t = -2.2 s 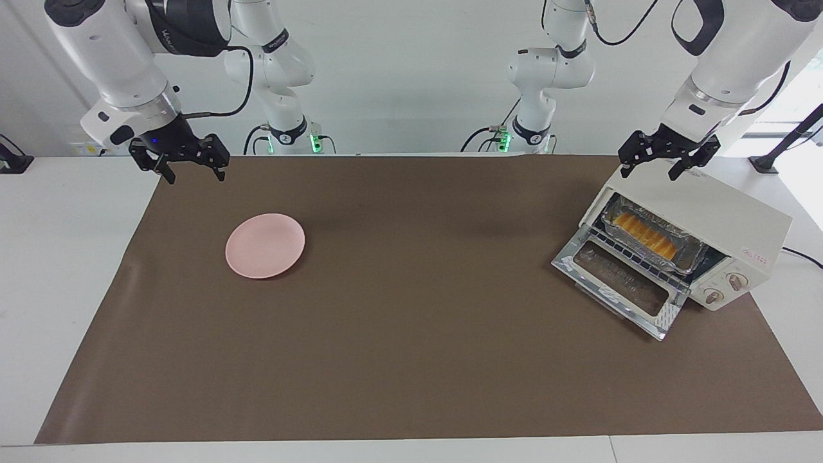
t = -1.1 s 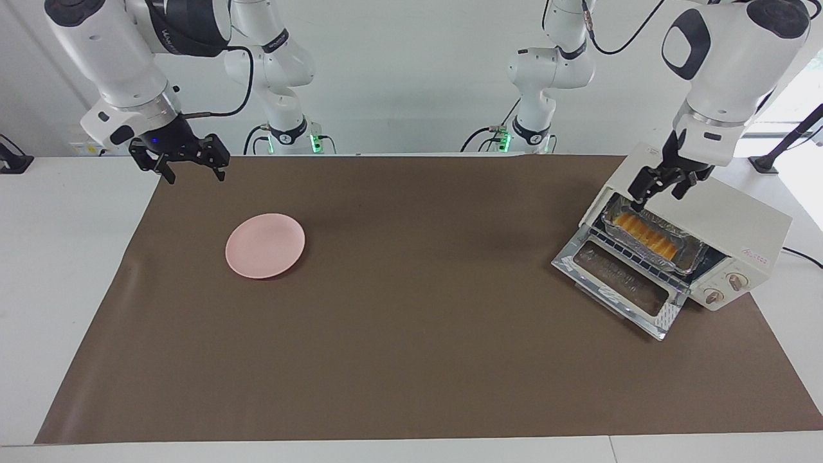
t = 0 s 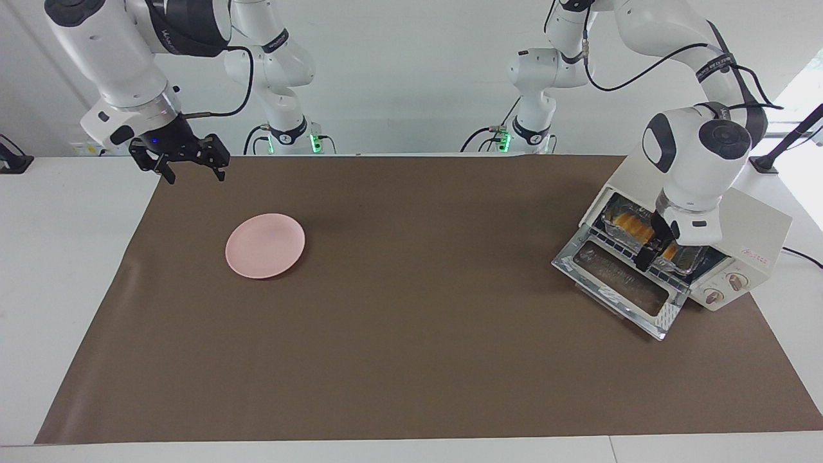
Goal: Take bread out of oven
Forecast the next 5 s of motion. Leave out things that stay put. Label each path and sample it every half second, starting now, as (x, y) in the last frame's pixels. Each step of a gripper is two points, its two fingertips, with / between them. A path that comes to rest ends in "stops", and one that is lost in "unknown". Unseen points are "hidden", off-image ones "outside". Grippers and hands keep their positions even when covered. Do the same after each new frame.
foil tray: (651, 235) (651, 235) (651, 235) (649, 238) (637, 250) (565, 260) (471, 267) (427, 265) stops
yellow ridged bread: (646, 235) (646, 235) (646, 235) (644, 238) (628, 249) (554, 260) (460, 269) (415, 266) stops
robot's left gripper: (644, 269)/(667, 245) (635, 267)/(658, 244) (622, 265)/(645, 243) (617, 263)/(635, 247) (620, 258)/(620, 257) (533, 270)/(534, 270) (435, 264)/(435, 264) (399, 262)/(399, 262) (388, 262)/(413, 260) (507, 267)/(543, 252) (629, 206)/(666, 195)

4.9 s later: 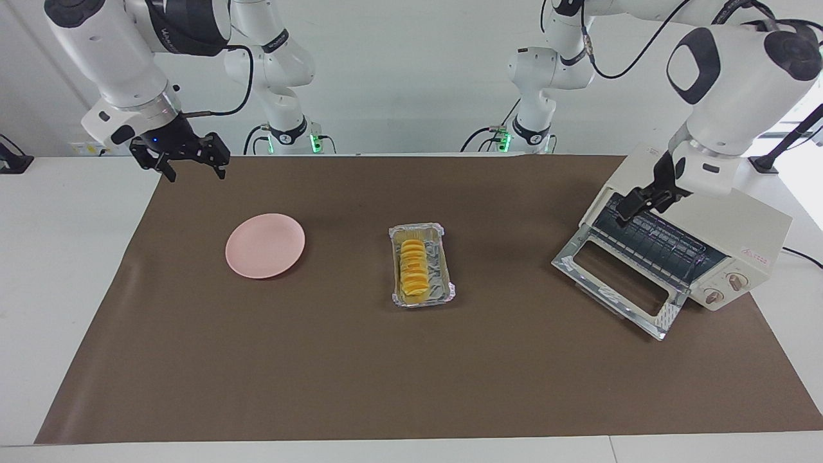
foil tray: (422, 265) (422, 265) (422, 265) (422, 265) (422, 265) (422, 265) (422, 265) (422, 265) (419, 265) (414, 267) (341, 289)
yellow ridged bread: (413, 269) (413, 269) (413, 269) (413, 269) (413, 269) (413, 269) (413, 269) (413, 269) (413, 269) (405, 269) (335, 290)
robot's left gripper: (624, 222)/(660, 208) (637, 144)/(676, 140) (629, 138)/(669, 137) (628, 149)/(669, 149) (617, 155)/(657, 155) stops
robot's right gripper: (175, 178)/(221, 176) (186, 178)/(232, 175) (240, 188)/(284, 187) (284, 233)/(325, 233) (341, 261)/(378, 263) (369, 267)/(405, 270) (376, 274)/(411, 276) (383, 277)/(403, 277) (395, 279)/(395, 279) (387, 279)/(387, 279) (313, 301)/(313, 301)

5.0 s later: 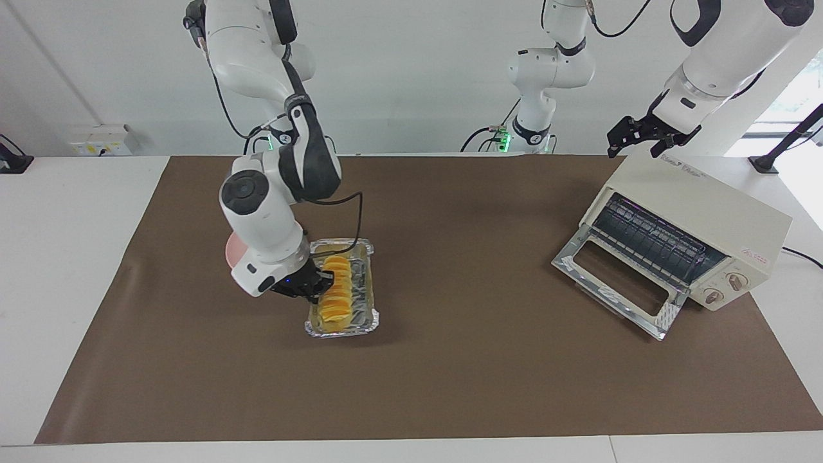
foil tray: (342, 288) (306, 311) (287, 323) (282, 324) (275, 327) stops
yellow ridged bread: (336, 289) (301, 315) (284, 327) (279, 328) (271, 329) (267, 331) (267, 331) (267, 331) (267, 331) (268, 330) (267, 320)
robot's right gripper: (314, 301)/(315, 301) (277, 326)/(277, 326) (261, 340)/(261, 340) (257, 339)/(257, 339) (247, 342)/(247, 342) (238, 345)/(248, 342) (224, 334)/(265, 323) (256, 333)/(296, 324) (255, 332)/(294, 323) (260, 335)/(289, 329) (266, 328)/(271, 327)

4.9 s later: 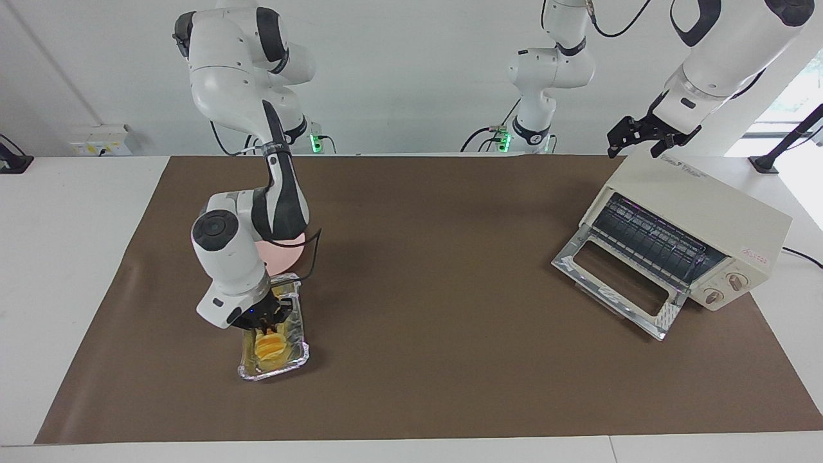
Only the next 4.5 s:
yellow ridged bread: (269, 328) (263, 301) (250, 257) (256, 241) (271, 244) (278, 246) stops
robot's right gripper: (266, 332)/(273, 330) (260, 303)/(263, 303) (245, 251)/(248, 250) (253, 239)/(256, 238) (271, 244)/(273, 244) (276, 248)/(282, 247) (257, 244)/(290, 237) (221, 220)/(262, 212) (177, 172)/(224, 164) (174, 177)/(221, 170)

